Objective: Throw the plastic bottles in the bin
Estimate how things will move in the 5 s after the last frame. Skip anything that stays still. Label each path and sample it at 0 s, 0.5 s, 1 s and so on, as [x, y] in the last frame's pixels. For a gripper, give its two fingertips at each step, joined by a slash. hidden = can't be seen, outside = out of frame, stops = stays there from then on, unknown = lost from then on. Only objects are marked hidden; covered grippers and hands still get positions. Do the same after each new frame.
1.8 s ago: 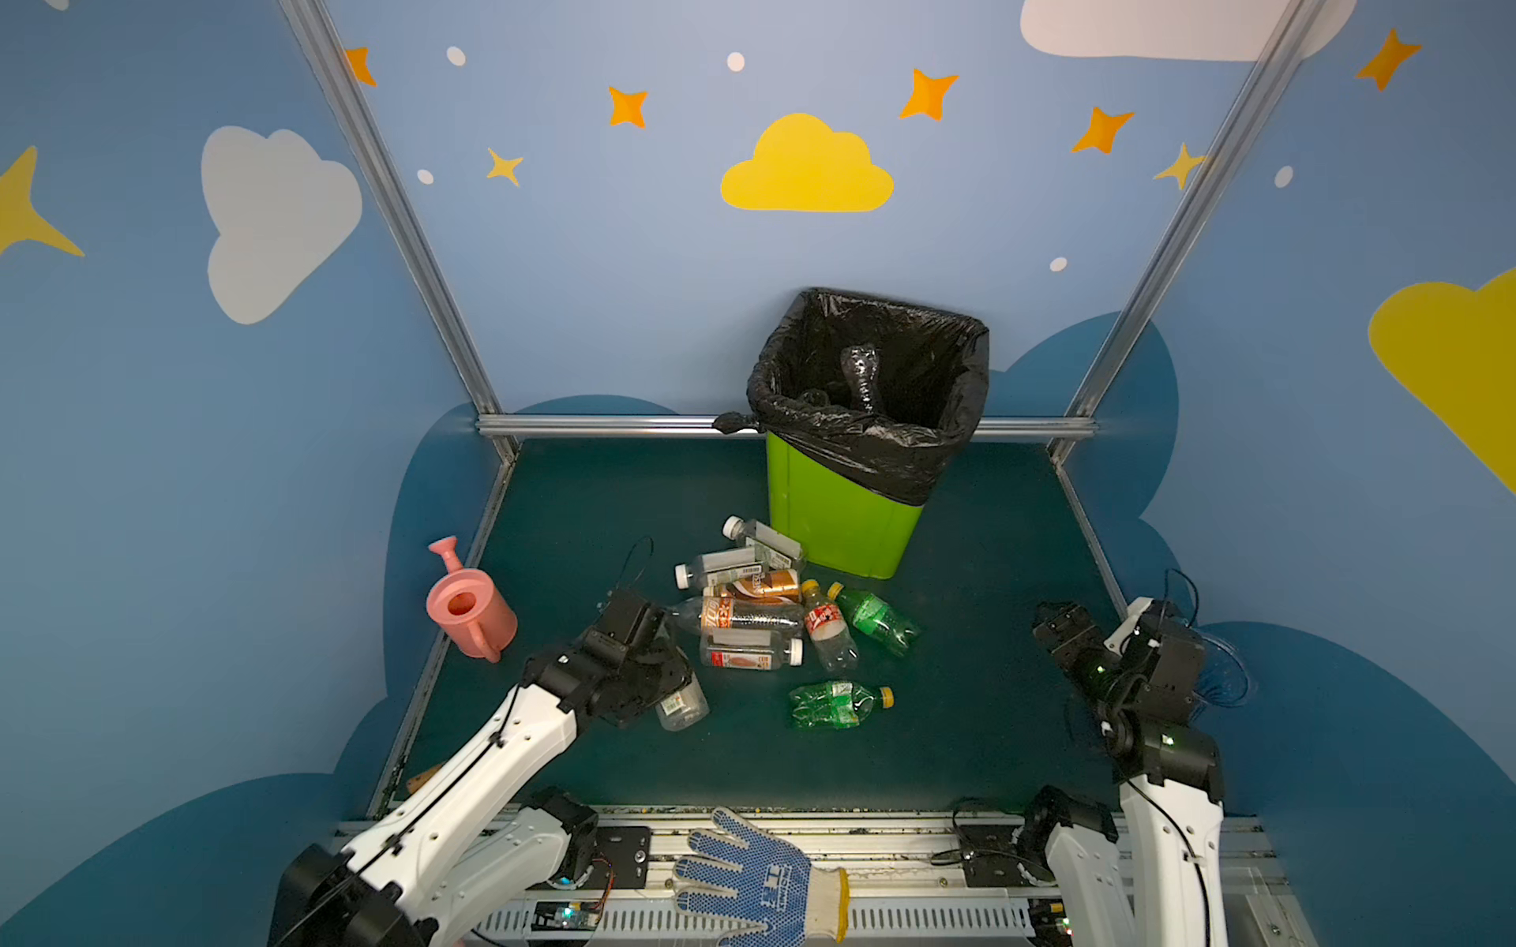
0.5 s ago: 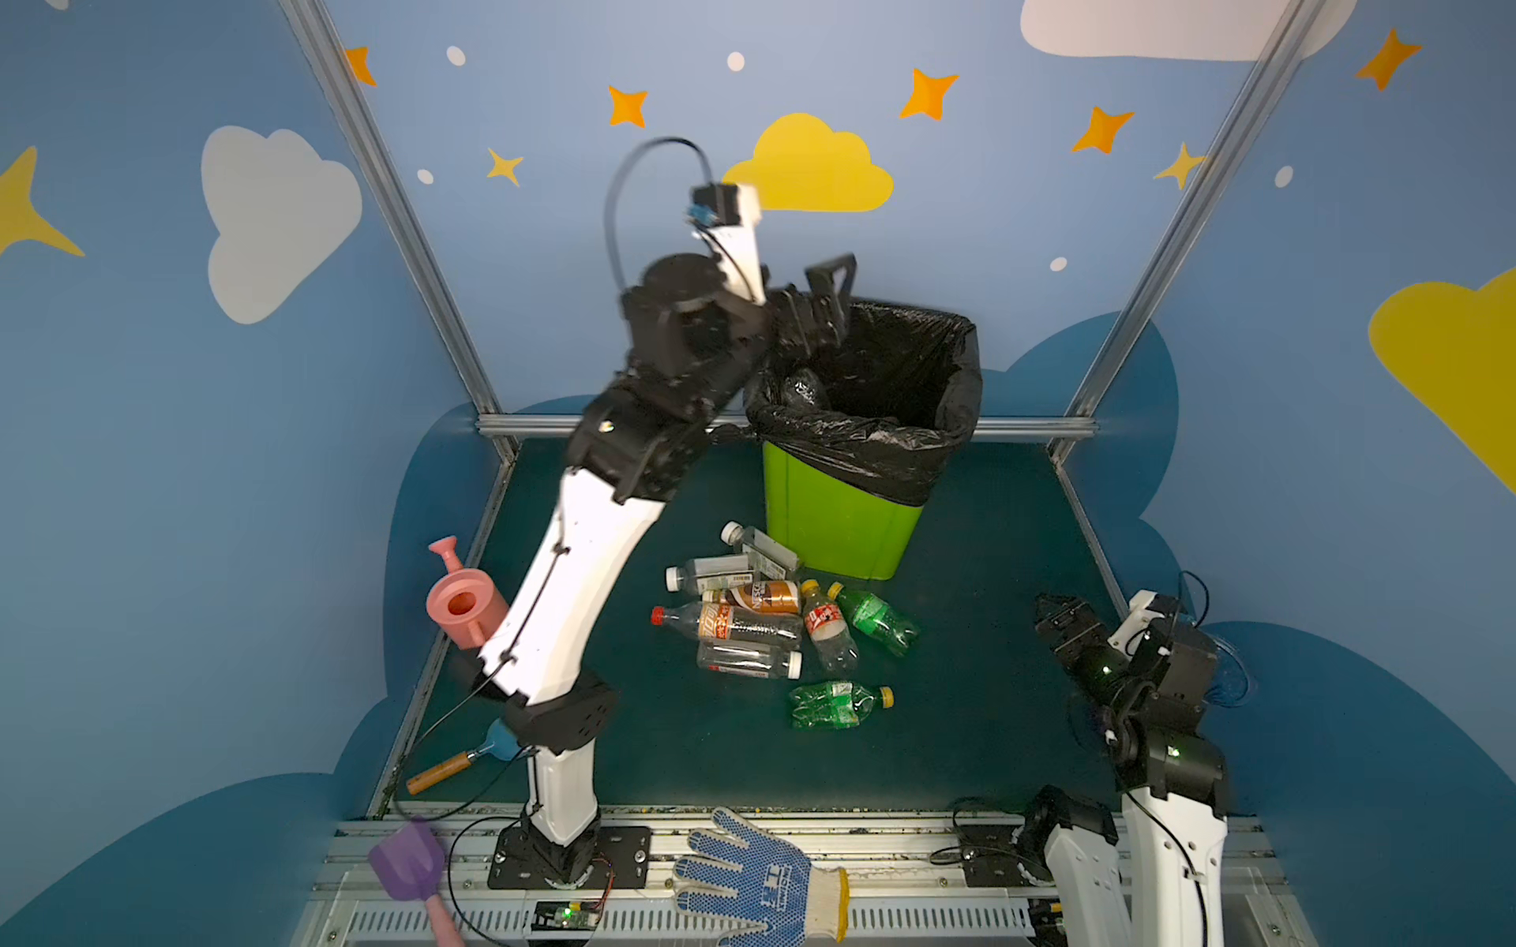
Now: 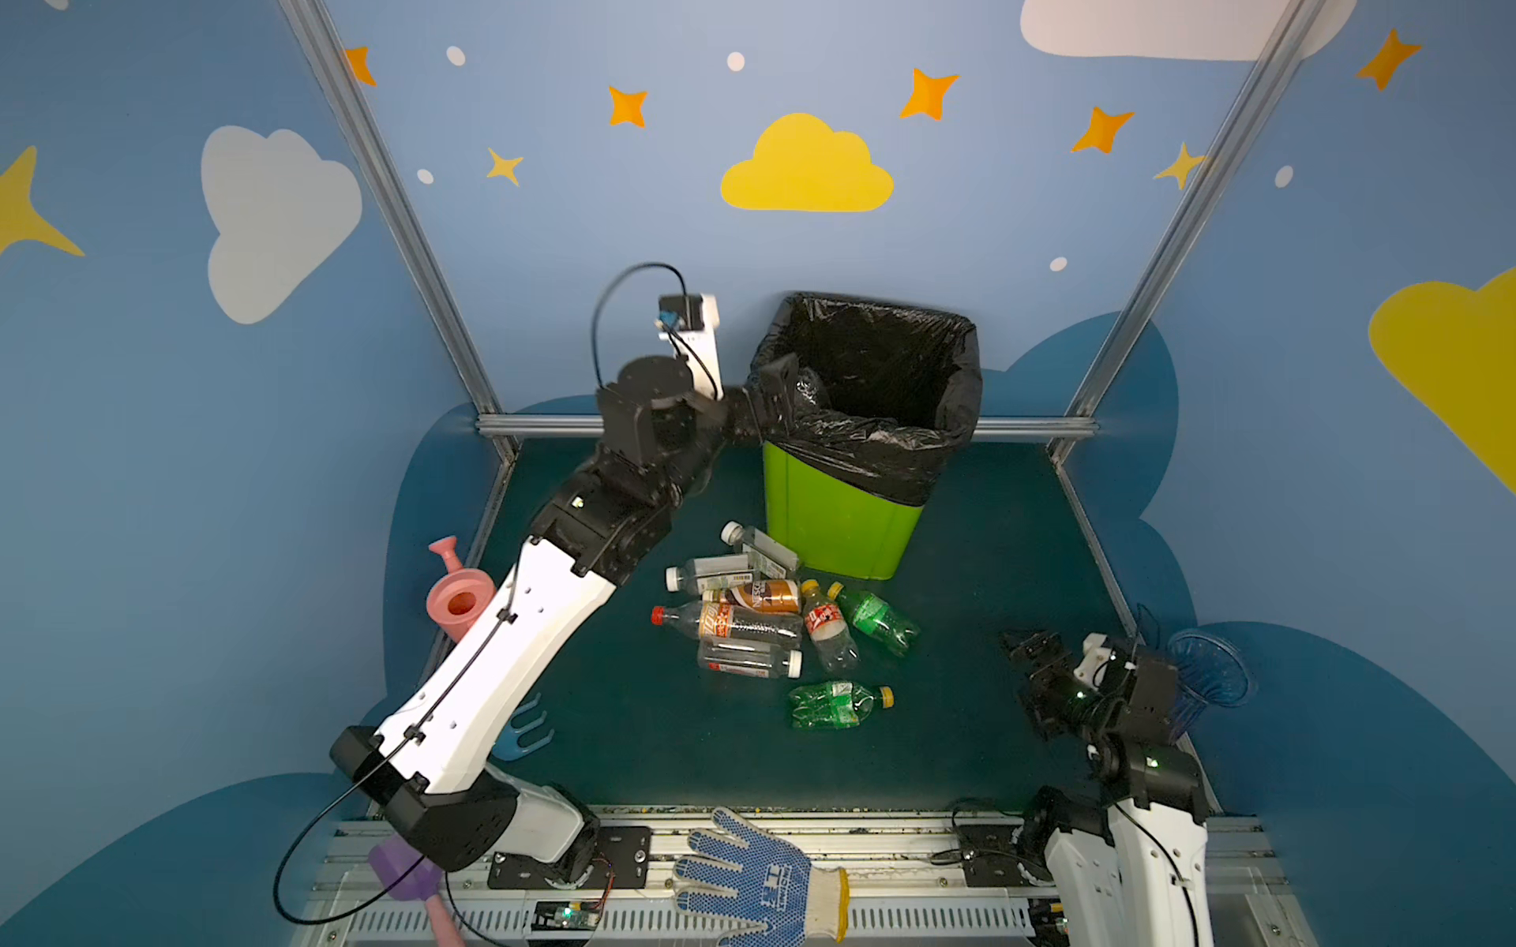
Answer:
clear bottle with white label: [803, 393] [803, 393] [803, 393] [803, 393] [803, 393] [803, 393] [803, 393] [803, 393] [811, 385] [819, 377] [834, 393]
green bottle with yellow cap: [838, 703] [838, 703] [838, 703] [838, 703] [837, 703] [834, 702] [857, 694] [924, 607] [882, 505] [830, 409] hidden
left gripper: [758, 369]/[793, 355] [689, 518]/[704, 563] [650, 576]/[671, 618] [633, 598]/[655, 641] [627, 605]/[649, 647] [622, 609]/[646, 652] [621, 612]/[642, 654] [622, 617]/[646, 658] [629, 621]/[651, 661] [635, 625]/[656, 665] [640, 629]/[664, 672]
right gripper: [1004, 649]/[1042, 632] [926, 703]/[952, 672] [873, 709]/[879, 668] [850, 716]/[850, 671] [847, 722]/[840, 675] [847, 722]/[837, 676] [874, 707]/[858, 671] [939, 623]/[922, 588] [911, 510]/[900, 472] [874, 402]/[869, 362] [1035, 388]/[1098, 366]

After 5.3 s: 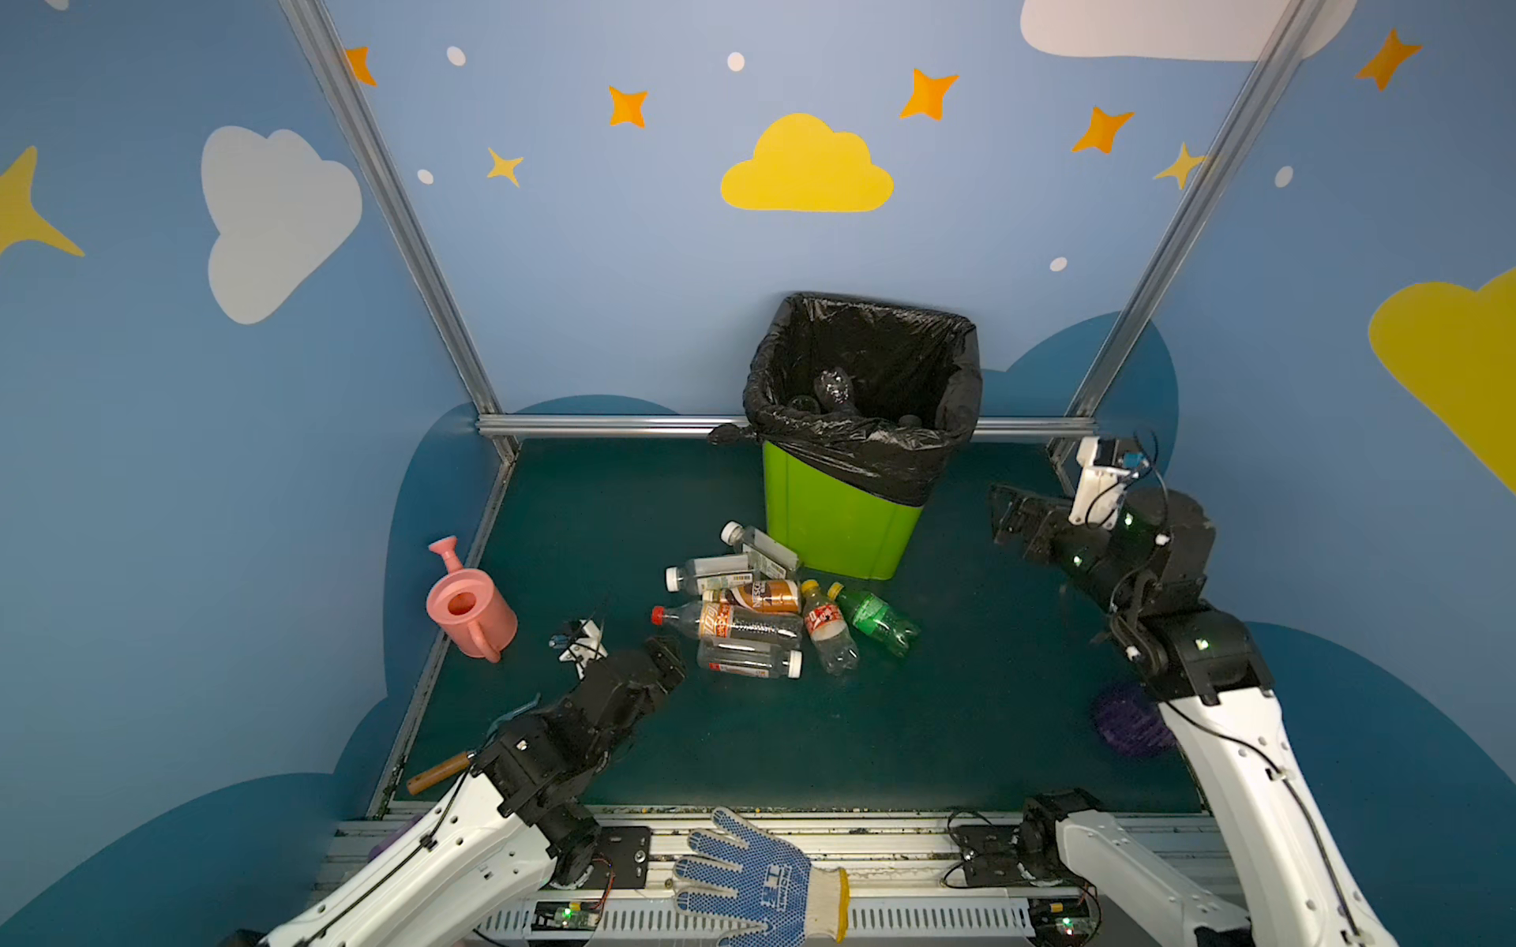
clear bottle with red label and white cap: [749, 658] [749, 658] [749, 658] [749, 660] [748, 664] [744, 675] [742, 678] [717, 645] [674, 414] [749, 317] hidden
left gripper: [661, 637]/[685, 679] [706, 639]/[723, 682] [727, 631]/[738, 676] [736, 630]/[736, 674] [744, 635]/[729, 678] [741, 649]/[720, 687] [739, 650]/[716, 685] [708, 615]/[687, 651] [662, 355]/[646, 403] [761, 240]/[730, 287] [794, 241]/[717, 268]
right gripper: [993, 537]/[997, 488] [981, 632]/[995, 590] [988, 632]/[1001, 593] [992, 634]/[1006, 596] [995, 632]/[1009, 594] [995, 630]/[1009, 594] [995, 632]/[1009, 594] [998, 632]/[1012, 594] stops

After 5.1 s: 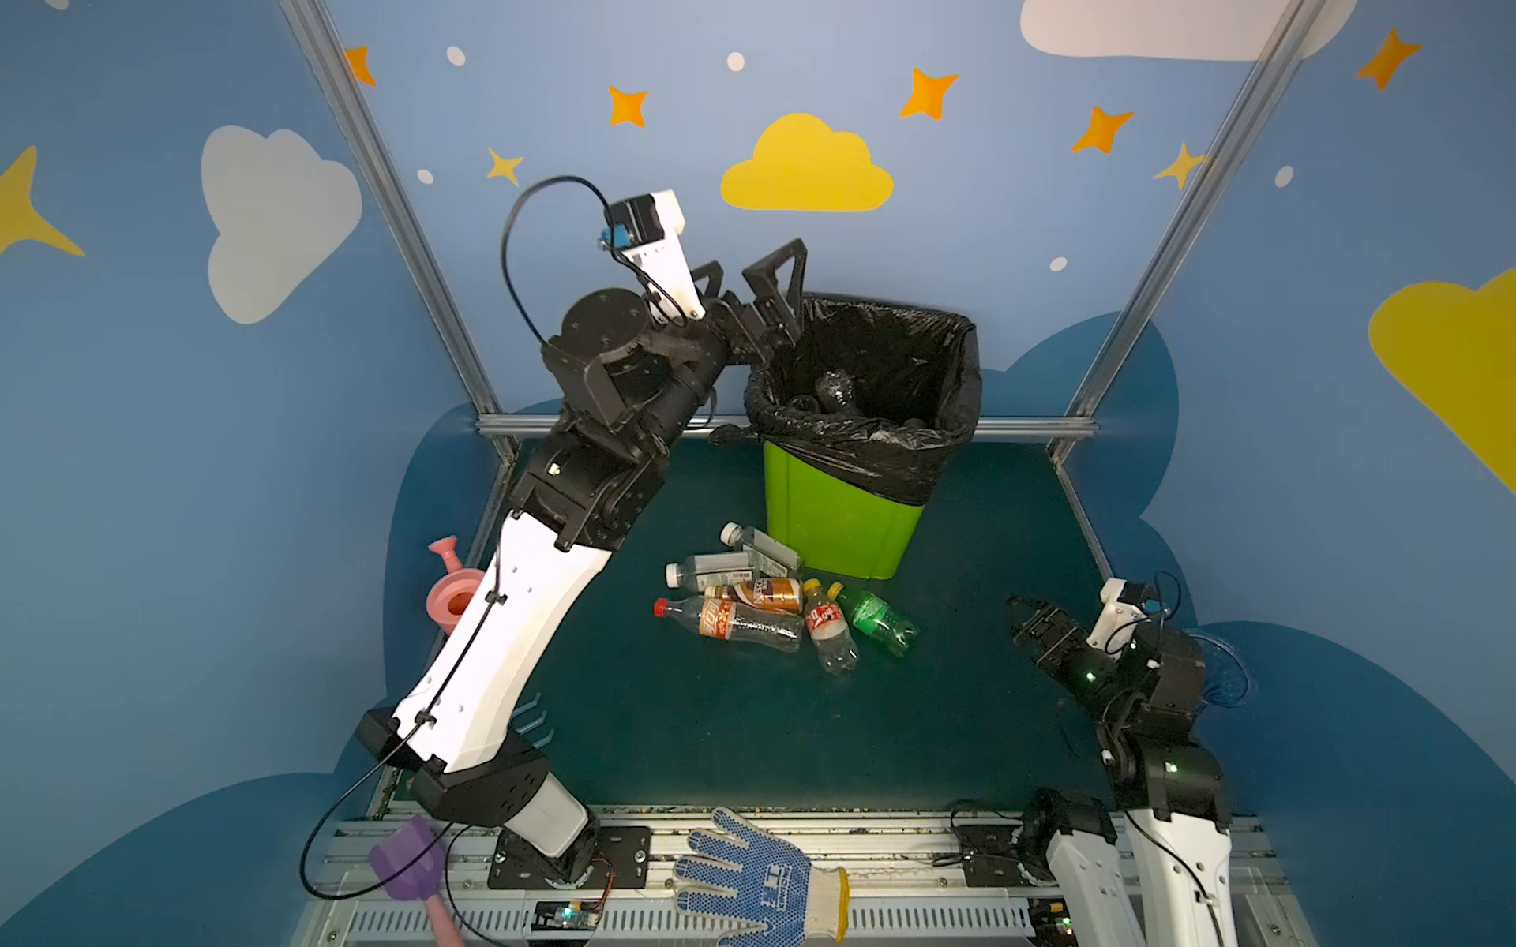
green bottle with yellow cap: [876, 620] [876, 620] [874, 620] [876, 621] [895, 632] [932, 659] [963, 631] [1099, 473] [1019, 399] [829, 391] [810, 402]
left gripper: [798, 241]/[715, 265] [724, 447]/[730, 502] [632, 585]/[659, 627] [618, 602]/[642, 645] [616, 607]/[642, 649] [616, 611]/[642, 651] [617, 612]/[643, 651] [625, 616]/[649, 651] [628, 618]/[651, 651] [628, 616]/[651, 649] [638, 612]/[661, 645]
right gripper: [1009, 634]/[1019, 597] [952, 617]/[989, 602] [895, 625]/[907, 592] [871, 626]/[889, 597] [888, 637]/[916, 620] [914, 655]/[953, 649] [937, 623]/[980, 624] [1059, 482]/[1109, 503] [1010, 409]/[1038, 408] [944, 360]/[970, 332] [1002, 440]/[1062, 426]

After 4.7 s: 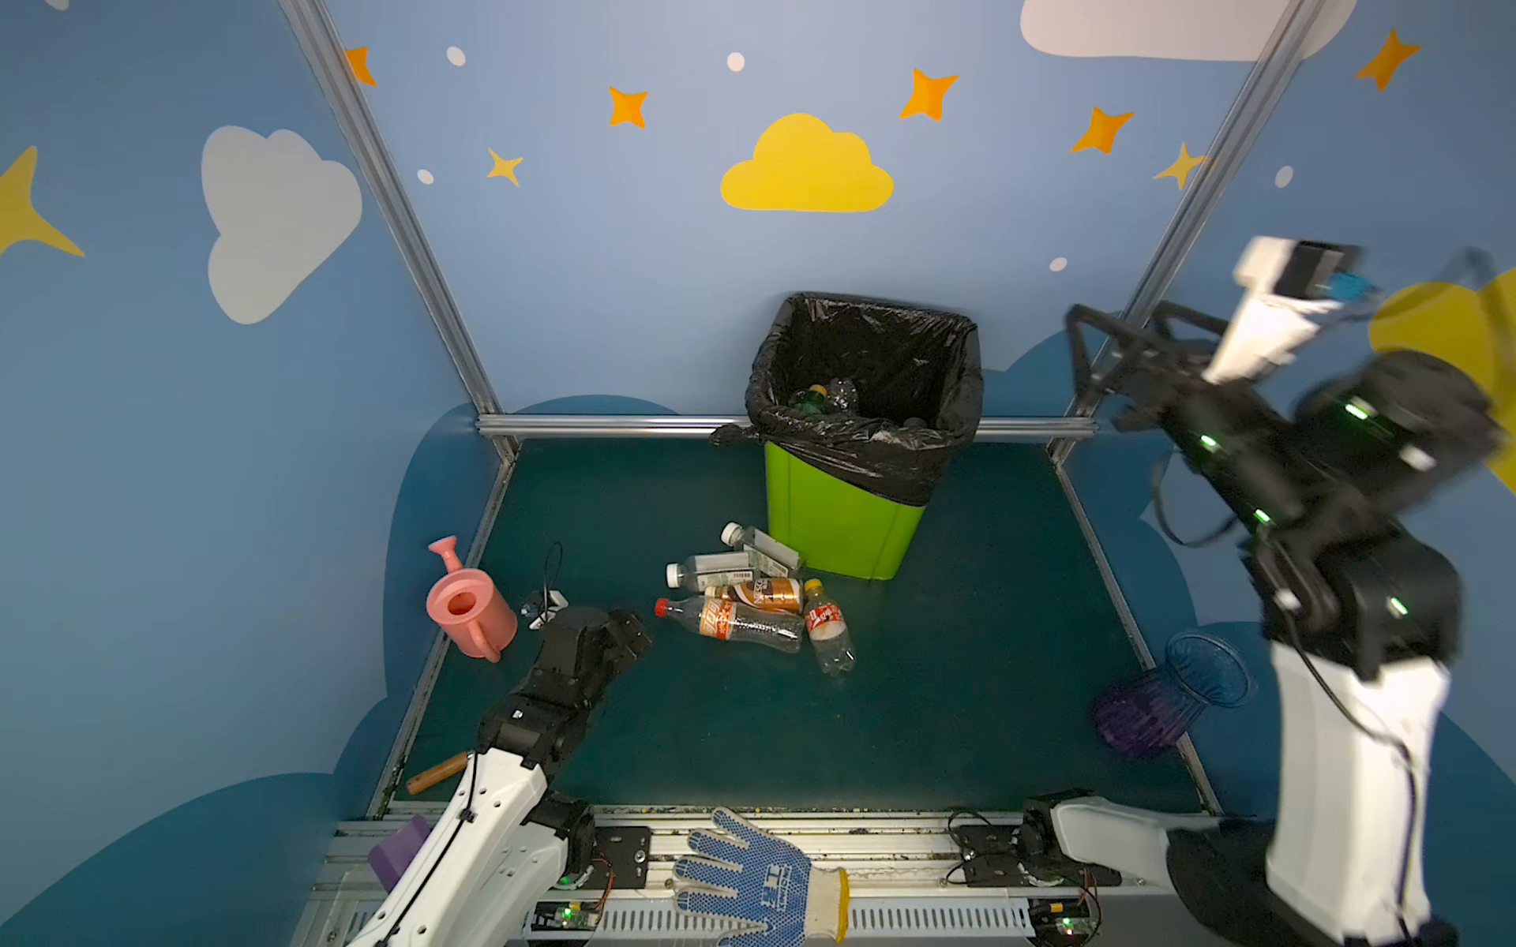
cola bottle with yellow cap: [829, 630] [829, 630] [829, 630] [829, 630] [829, 630] [851, 589] [1242, 398] [940, 382] [832, 371] [823, 363] [822, 362]
left gripper: [628, 611]/[651, 644] [646, 612]/[668, 646] [658, 614]/[678, 648] [657, 617]/[677, 651] [652, 618]/[674, 653] [650, 619]/[671, 655] [647, 614]/[668, 648] [654, 609]/[676, 642] [668, 603]/[687, 636] [699, 603]/[712, 638] [714, 601]/[713, 641]
right gripper: [1073, 308]/[1161, 305] [955, 527]/[996, 506] [869, 631]/[887, 602] [824, 628]/[851, 608] [812, 626]/[845, 615] [836, 596]/[871, 582] [1170, 438]/[1283, 435] [945, 402]/[964, 369] [1095, 332]/[1181, 305] [1028, 514]/[1051, 473] [991, 594]/[999, 553]

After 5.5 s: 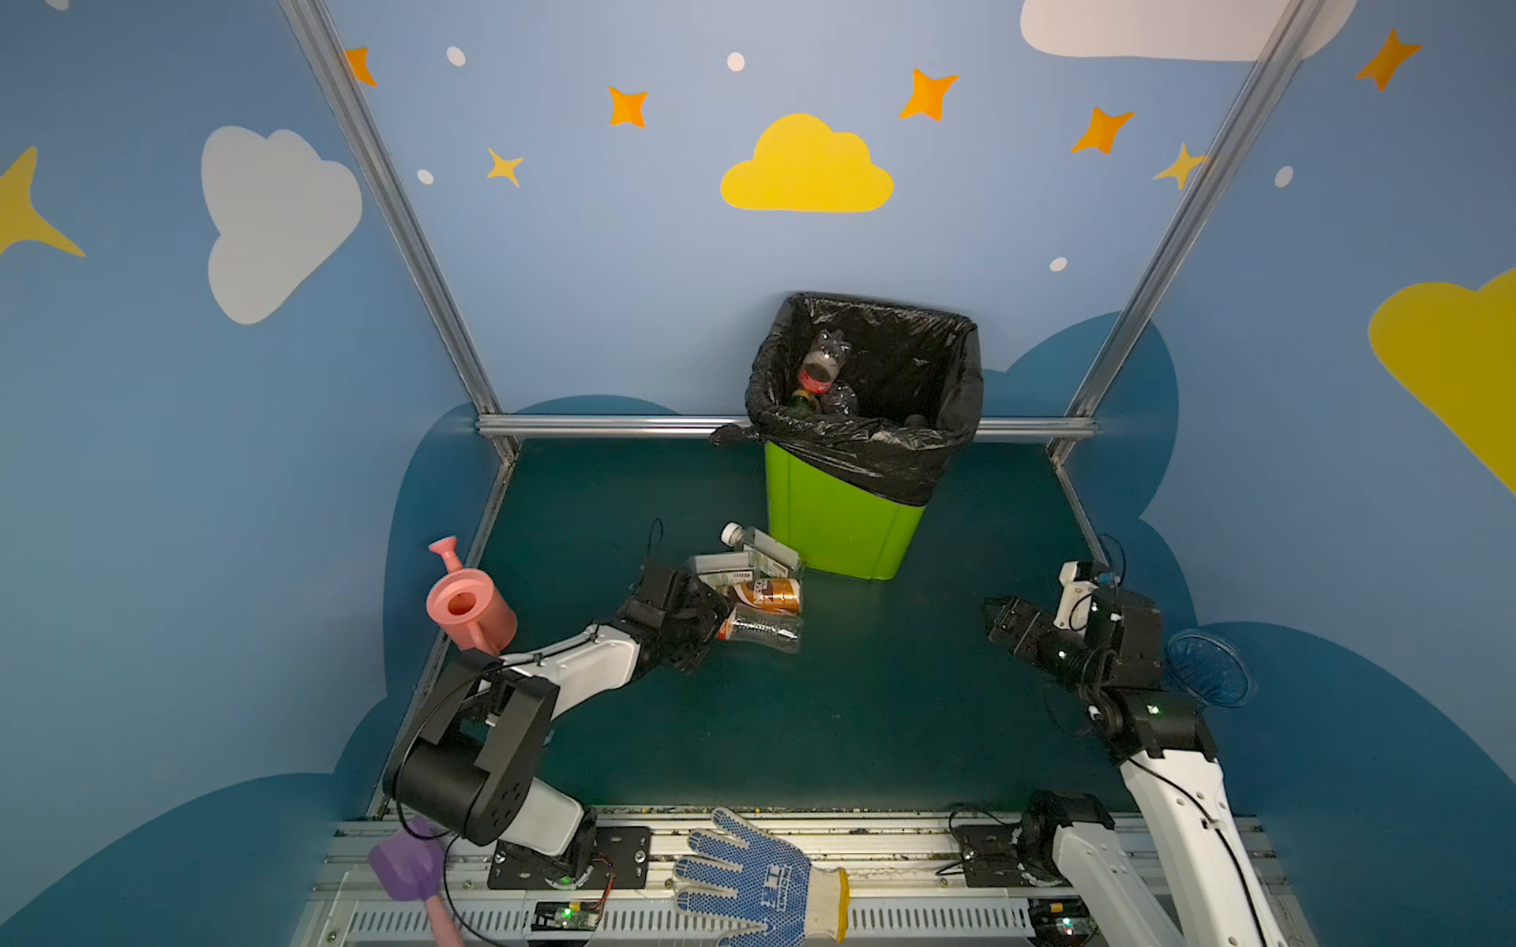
large cola bottle with red cap: [732, 620] [734, 621] [717, 598] [653, 473] [670, 313] [931, 363] [938, 374] stops
left gripper: [725, 597]/[708, 644] [727, 599]/[708, 641] [707, 578]/[690, 615] [650, 451]/[637, 495] [654, 275]/[636, 316] [772, 301]/[746, 337] [657, 363]/[672, 427] [612, 487]/[642, 528] [596, 572]/[621, 603] [596, 599]/[619, 626] [593, 604]/[617, 631]
right gripper: [983, 632]/[997, 597] [984, 637]/[996, 604] [985, 637]/[997, 604] [986, 636]/[998, 603] [988, 634]/[1000, 600] [986, 631]/[998, 597] [972, 630]/[981, 596] [911, 633]/[914, 596] [815, 633]/[810, 594] [770, 626]/[773, 587] [754, 627]/[772, 590]

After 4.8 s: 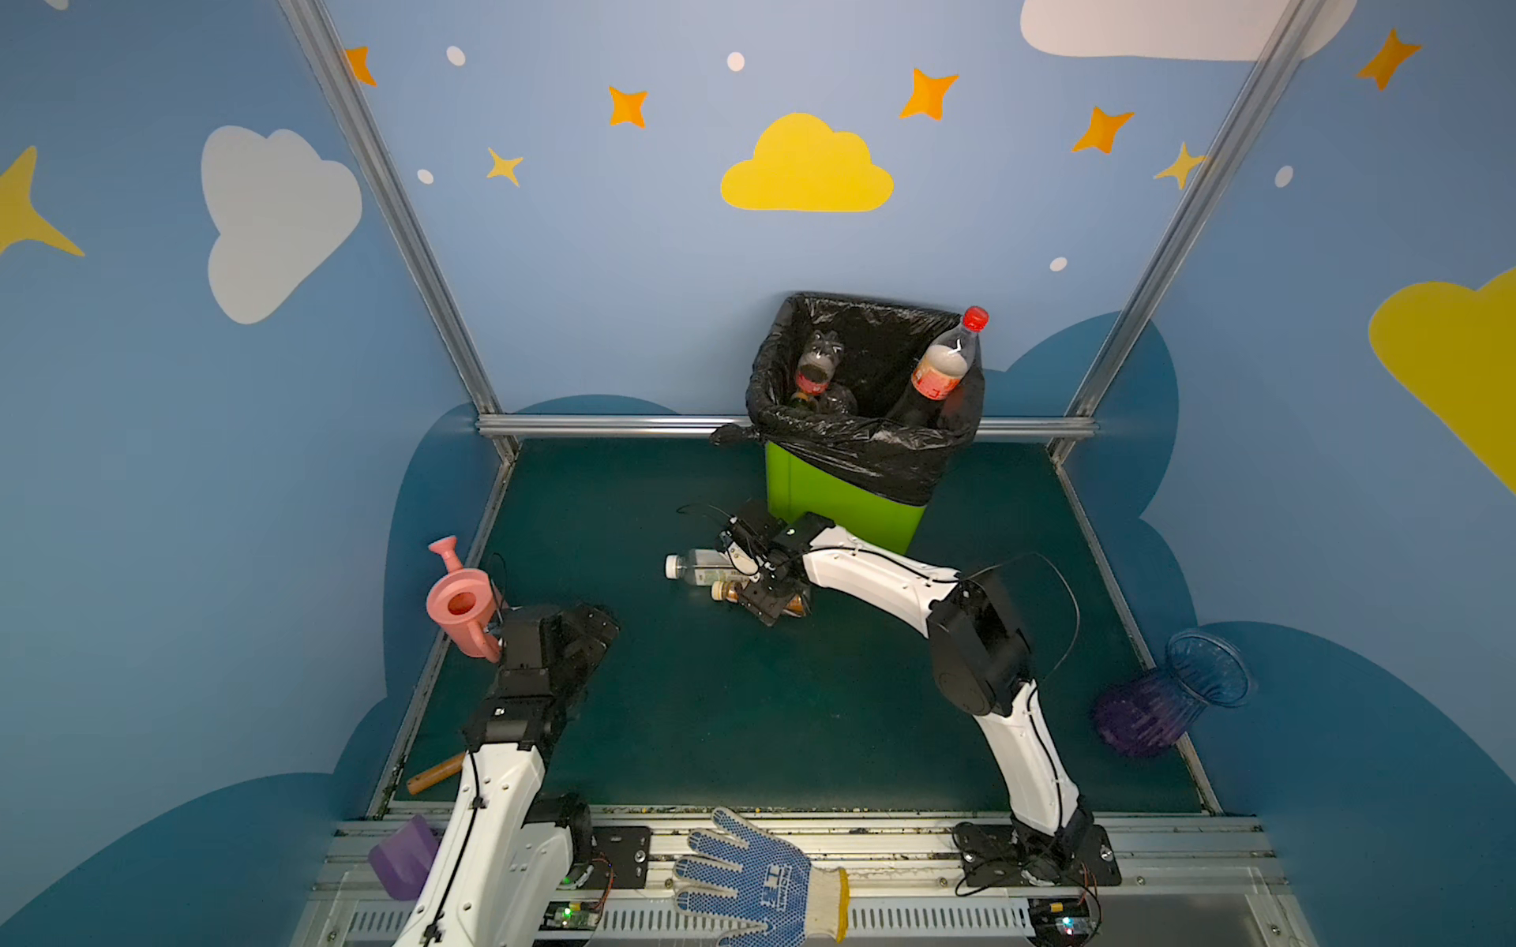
large cola bottle with red cap: [938, 374] [938, 374] [938, 374] [938, 375] [938, 378] [935, 391] [923, 408] [911, 417] stops
brown-labelled bottle: [763, 597] [761, 606] [785, 578] [874, 456] [923, 414] [880, 404] [859, 404] stops
left gripper: [595, 604]/[618, 630] [592, 604]/[616, 633] [593, 607]/[617, 635] [597, 611]/[621, 637] [599, 611]/[623, 637] [599, 611]/[623, 637] [623, 593]/[640, 620] [662, 562]/[670, 592] [698, 541]/[693, 581] [712, 538]/[698, 580] [715, 545]/[696, 575]
right gripper: [756, 623]/[772, 585] [755, 631]/[774, 594] [779, 601]/[802, 570] [861, 489]/[891, 456] [888, 411]/[891, 367] [986, 411]/[981, 340] [1020, 479]/[1018, 410] [1009, 566]/[1013, 516] [1009, 605]/[1019, 561] [1011, 612]/[1023, 570] [1011, 616]/[1023, 573]

